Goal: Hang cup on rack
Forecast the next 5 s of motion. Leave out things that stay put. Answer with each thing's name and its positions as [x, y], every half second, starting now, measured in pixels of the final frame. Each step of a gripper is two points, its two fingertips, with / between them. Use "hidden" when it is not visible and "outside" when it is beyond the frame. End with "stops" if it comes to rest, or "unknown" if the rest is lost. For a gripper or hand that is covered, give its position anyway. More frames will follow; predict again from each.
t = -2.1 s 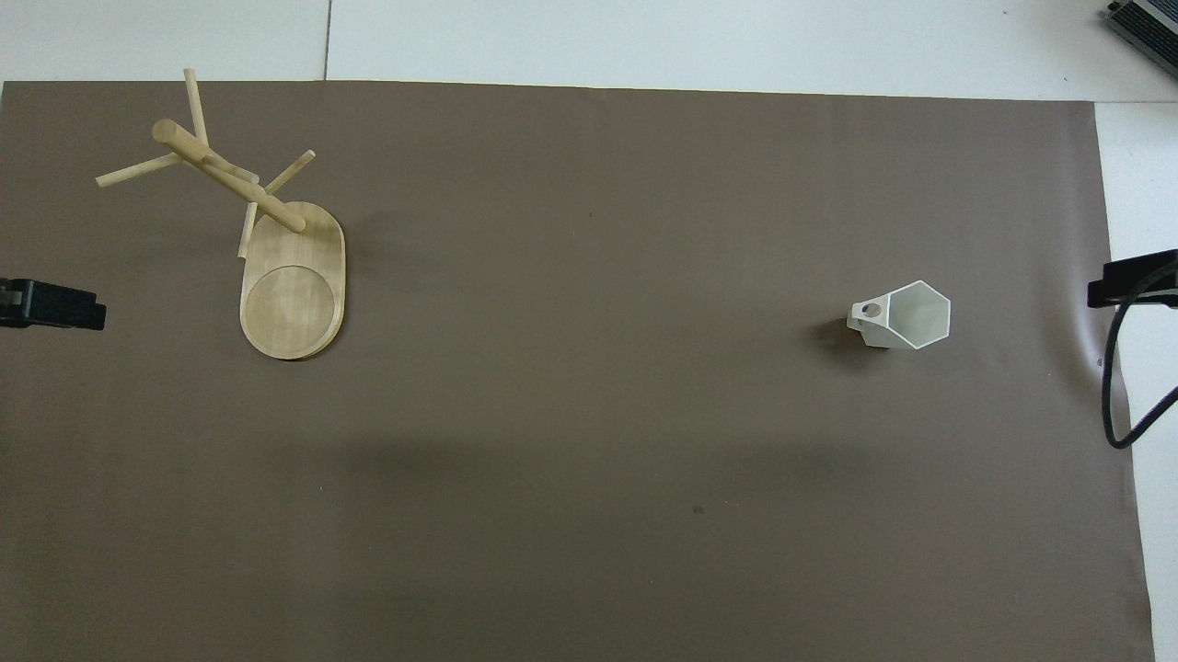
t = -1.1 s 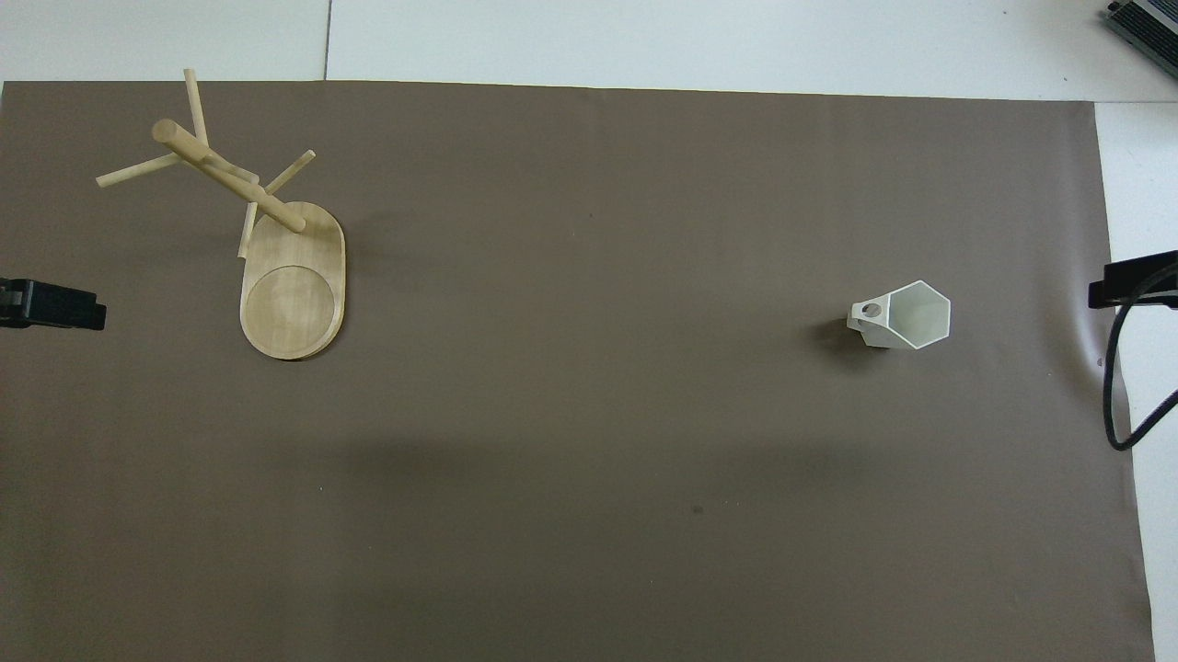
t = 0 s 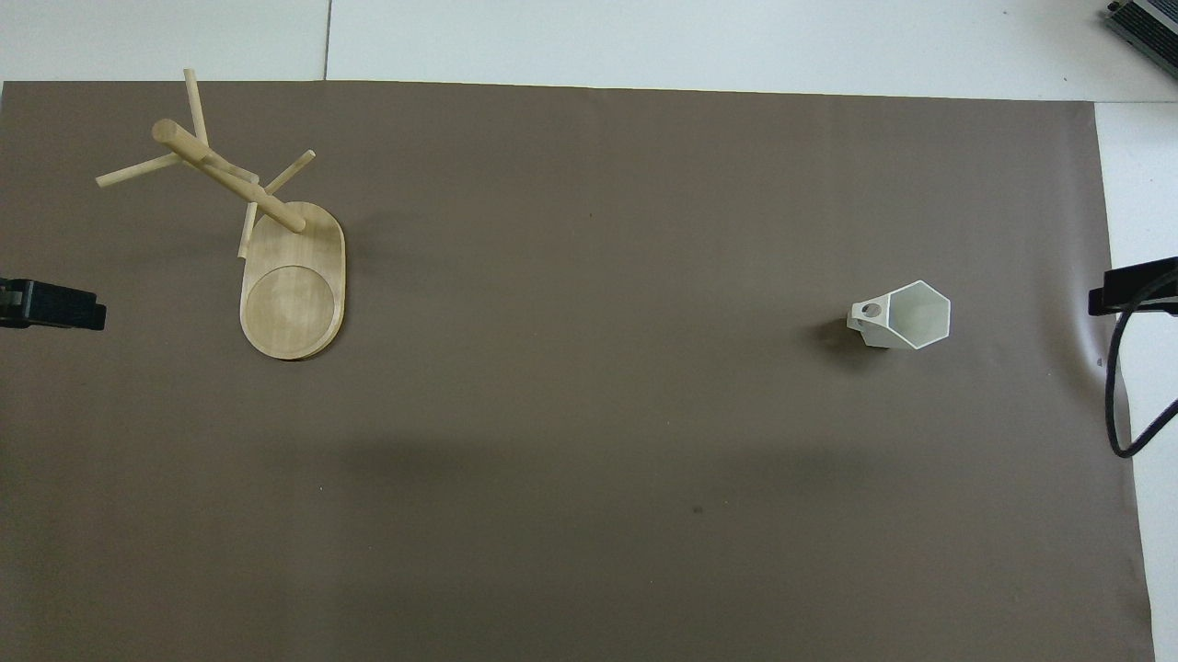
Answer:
robot's right gripper: outside/[1098, 303] outside/[1098, 307] outside/[1098, 307] outside/[1098, 310] outside/[1098, 311] outside/[1098, 312] outside/[1097, 313] outside/[1097, 314] outside/[1101, 310] [1135, 290]/[1042, 292] [1041, 285]/[964, 286]

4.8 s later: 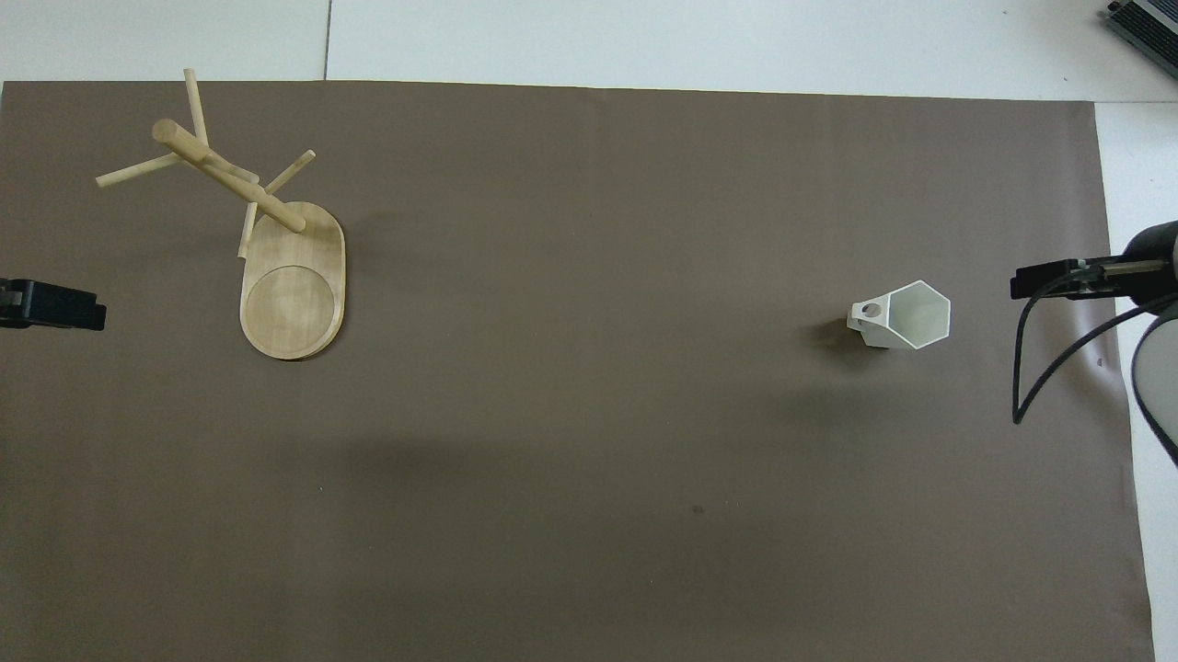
robot's right gripper: [1068, 284]/[986, 286] [1016, 297]/[943, 295] [993, 320]/[924, 317] [988, 328]/[919, 320] [987, 323]/[919, 314] [981, 324]/[915, 316] [973, 324]/[917, 317] [957, 323]/[927, 320] [948, 323]/[934, 321] stops

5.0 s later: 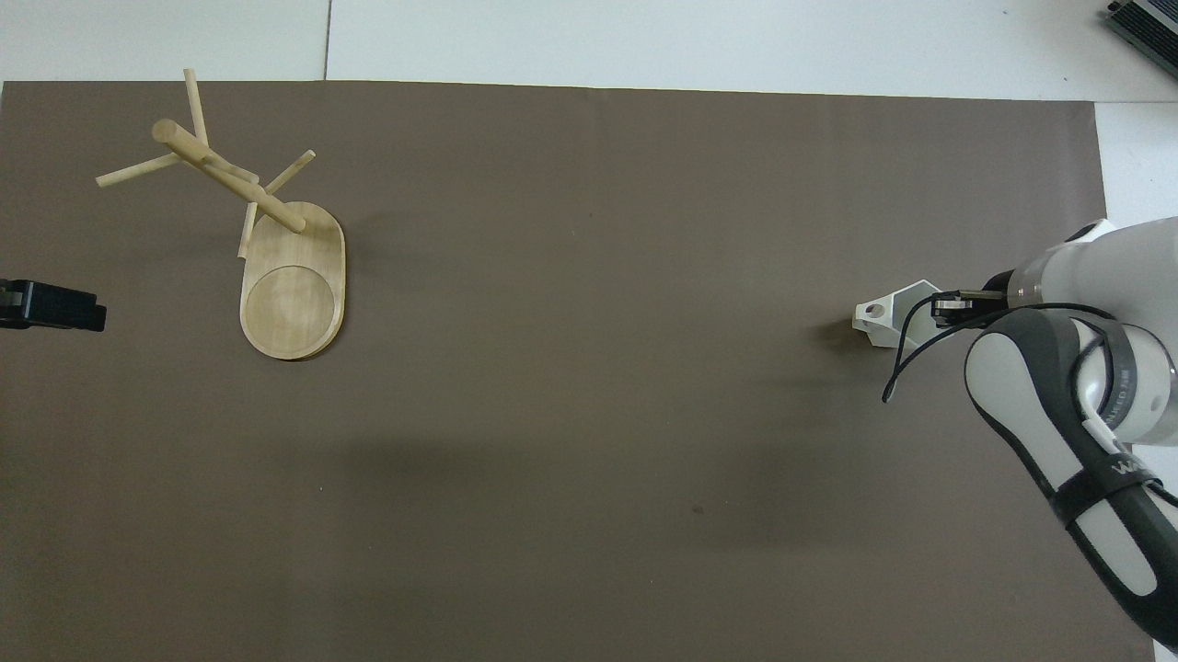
white hexagonal cup: [904, 316] [902, 303] [873, 290] [796, 290] [683, 315] [599, 336] [554, 339] [537, 324] [504, 335] [504, 335] [485, 329]
robot's left gripper: [89, 317]/outside [89, 317]/outside [89, 317]/outside [89, 317]/outside [89, 317]/outside [89, 317]/outside [91, 323]/outside [157, 362]/[65, 402] [225, 375]/[173, 463] [235, 313]/[235, 413] [275, 285]/[291, 382]
robot's right gripper: [941, 320]/[939, 319] [945, 305]/[942, 305] [927, 291]/[924, 291] [840, 290]/[838, 290] [727, 320]/[724, 319] [621, 355]/[619, 355] [606, 332]/[603, 332] [564, 329]/[561, 329] stops

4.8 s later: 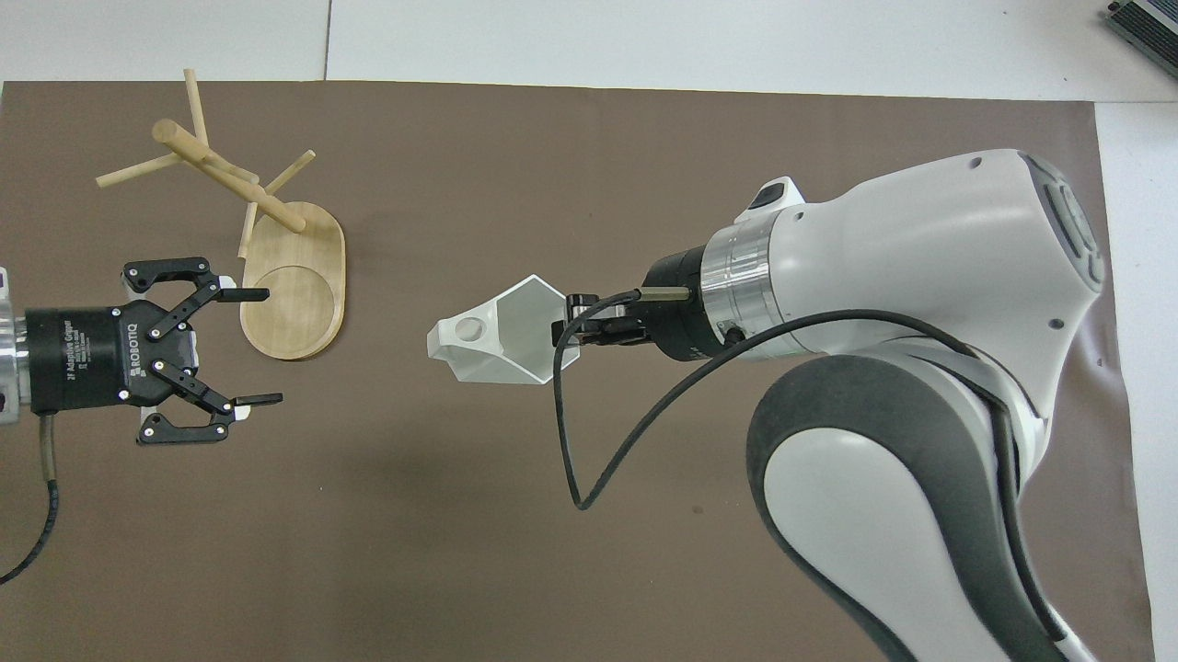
white hexagonal cup: [504, 335] [451, 318] [448, 314] [447, 313] [450, 319] [451, 322] [451, 326] [421, 326] [388, 324] [345, 284] [332, 233]
robot's left gripper: [261, 296]/[273, 392] [356, 274]/[375, 370] [386, 278]/[404, 370] [416, 283]/[433, 376] [426, 286]/[442, 372] [432, 295]/[445, 364] [434, 305]/[447, 372] [404, 309]/[417, 374] [339, 297]/[362, 354] [303, 268]/[339, 311] [293, 230]/[337, 265]
robot's right gripper: [561, 335]/[558, 334] [510, 322]/[507, 322] [505, 317]/[502, 317] [505, 317]/[502, 317] [505, 321]/[502, 320] [506, 324]/[503, 324] [524, 324]/[486, 319] [552, 325]/[473, 314] [570, 311]/[493, 295] [696, 248]/[629, 232] [891, 248]/[816, 251]

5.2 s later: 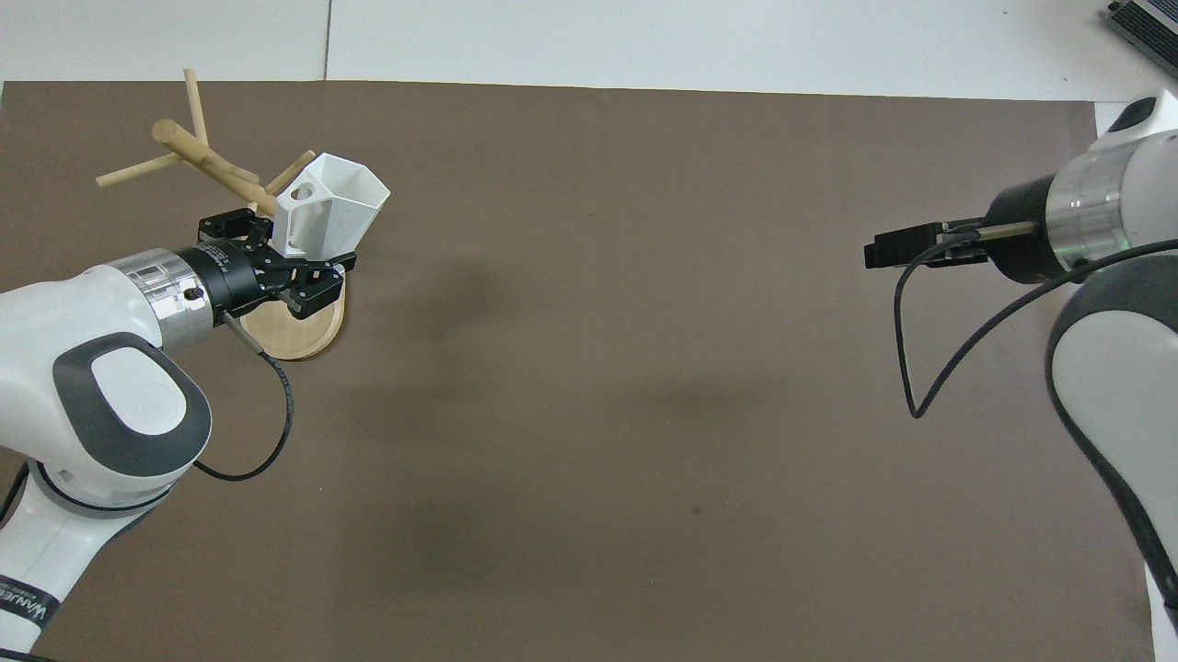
white hexagonal cup: [328, 208] [305, 182] [285, 176] [275, 172] [263, 172] [263, 182] stops
robot's left gripper: [302, 222]/[347, 254] [285, 200]/[332, 229] [264, 197]/[313, 221] [253, 196]/[303, 215] [244, 195]/[296, 212] [231, 194]/[298, 215] [204, 203]/[268, 228] [128, 220]/[195, 261] [100, 220]/[151, 301] [99, 223]/[92, 320] [117, 251]/[44, 312]
robot's right gripper: [956, 252]/[876, 256] [1077, 264]/[989, 263] [1112, 279]/[1023, 273] [1154, 301]/[1054, 290] [1163, 299]/[1059, 291] [1157, 294]/[1054, 292] [1156, 297]/[1053, 290] [1170, 295]/[1067, 286] stops

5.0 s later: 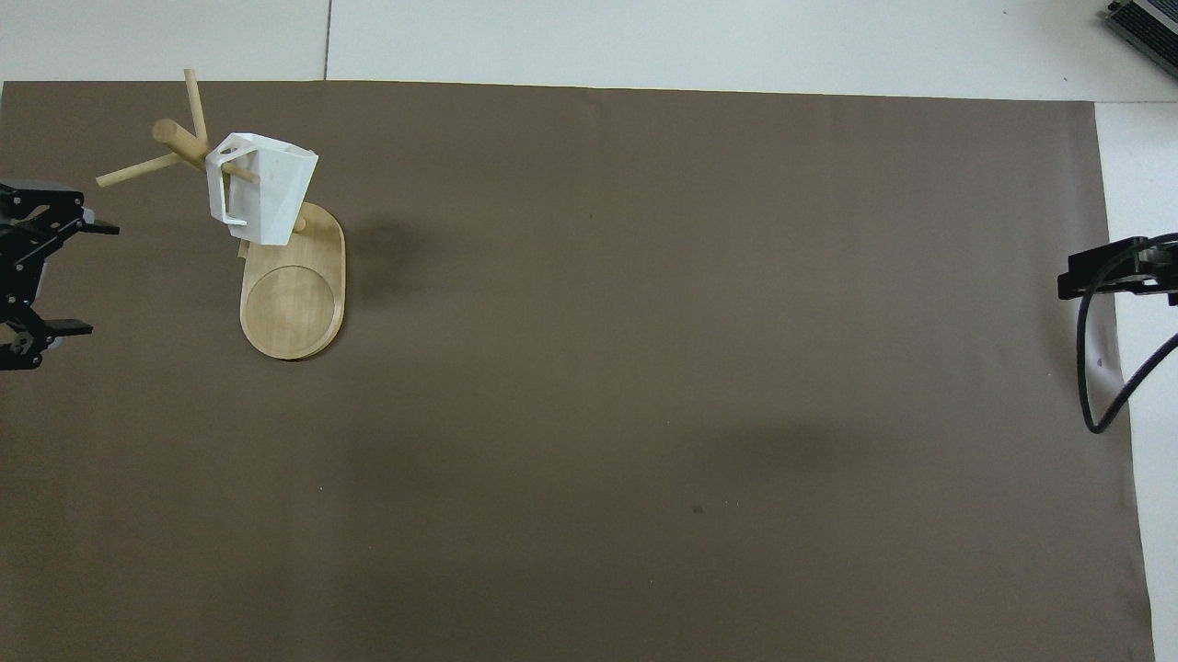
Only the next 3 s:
robot's left gripper: [116, 249]/[46, 313] [128, 309]/[21, 328] [107, 327]/outside [114, 324]/[2, 329] [109, 324]/outside [93, 323]/outside [93, 323]/outside

